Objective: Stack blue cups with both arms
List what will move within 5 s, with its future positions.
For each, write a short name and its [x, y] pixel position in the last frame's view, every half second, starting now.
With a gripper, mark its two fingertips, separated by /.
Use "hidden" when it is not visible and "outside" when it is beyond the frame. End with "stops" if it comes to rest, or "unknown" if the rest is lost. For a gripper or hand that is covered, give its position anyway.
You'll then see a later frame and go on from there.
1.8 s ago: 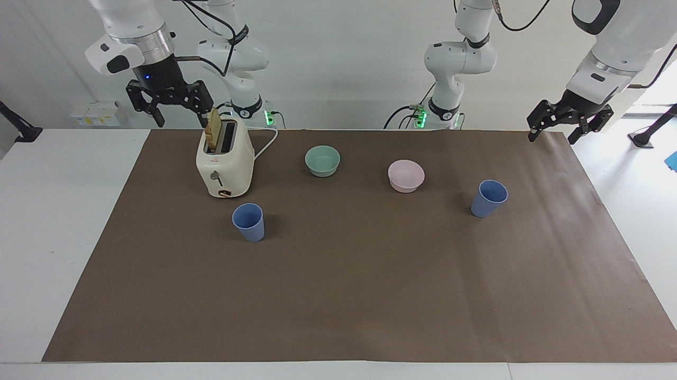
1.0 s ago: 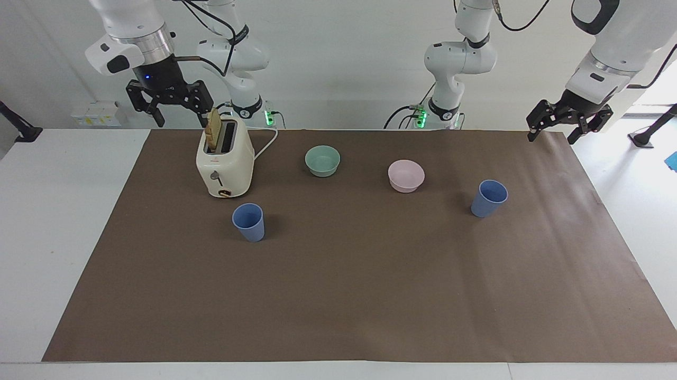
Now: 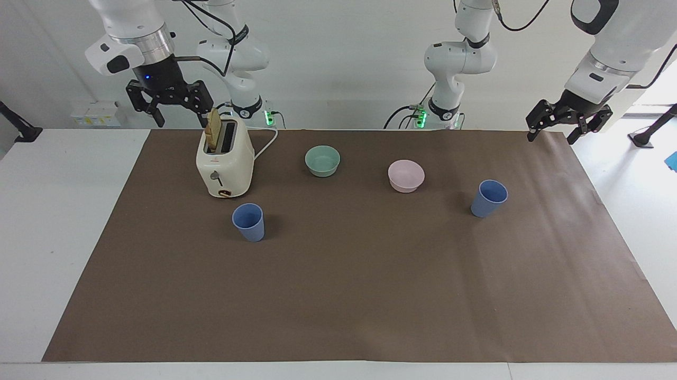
robot's left gripper: [533, 139]/[570, 141] [533, 139]/[570, 141] [533, 139]/[571, 141] [533, 139]/[571, 141] [533, 139]/[571, 141] [533, 139]/[570, 141] [531, 141]/[569, 143] [520, 154]/[555, 157] [508, 173]/[540, 175] [495, 185]/[525, 187] [490, 195]/[515, 196]

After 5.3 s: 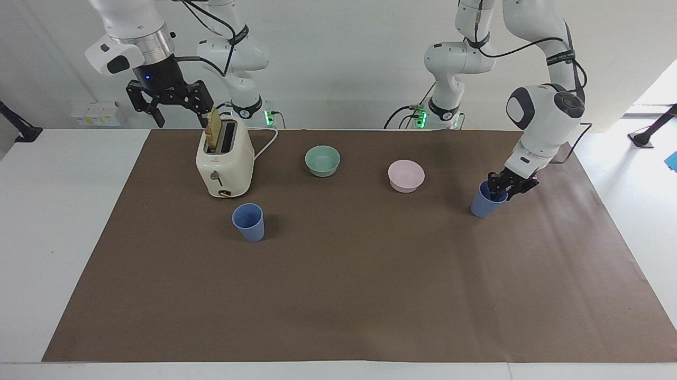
blue cup: [489, 198] [491, 200] [488, 201] [427, 216] [387, 231] [373, 228] stops
robot's left gripper: [494, 199]/[508, 199] [504, 200]/[505, 200] [502, 202]/[503, 202] [436, 215]/[437, 215] [396, 231]/[397, 231] [377, 228]/[387, 227] [385, 218]/[415, 215] [455, 192]/[488, 191] [507, 166]/[543, 167] [523, 159]/[560, 160] [522, 159]/[560, 159]
robot's right gripper: [163, 124]/[203, 125] [163, 124]/[203, 125] [163, 124]/[203, 125] [163, 124]/[203, 125] [163, 124]/[203, 125] [161, 124]/[200, 125] [165, 135]/[203, 136] [196, 183]/[229, 183] [210, 212]/[241, 212] [223, 217]/[249, 216] [239, 220]/[241, 220]

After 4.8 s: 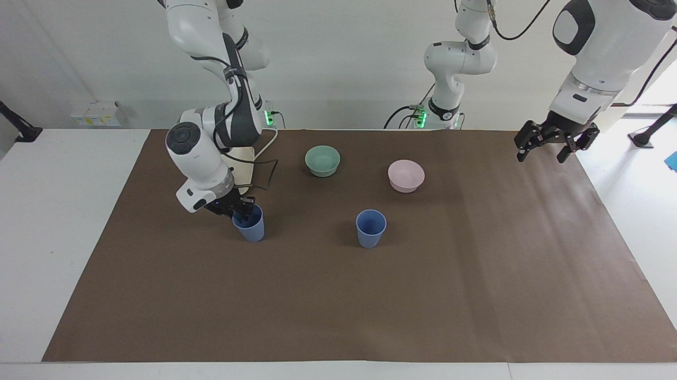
blue cup: [249, 222] [272, 214] [311, 209] [348, 202] [371, 203] [371, 209] [371, 216] [371, 222] stops
robot's left gripper: [523, 159]/[560, 160] [522, 157]/[560, 158] [524, 148]/[561, 149] stops
robot's right gripper: [234, 218]/[247, 218] [251, 214]/[252, 214] [299, 203]/[301, 203] [331, 198]/[333, 198] [356, 200]/[358, 200] [356, 207]/[358, 207] [356, 212]/[357, 212] [348, 214]/[364, 215] [329, 212]/[362, 213] [278, 194]/[314, 194] [218, 174]/[258, 174]

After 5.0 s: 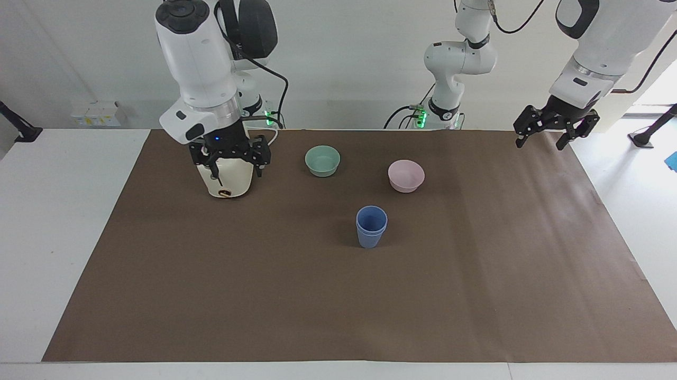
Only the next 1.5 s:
robot's right gripper: [219, 175]/[258, 174] [193, 160]/[233, 162] [179, 143]/[218, 146] [181, 144]/[220, 147]

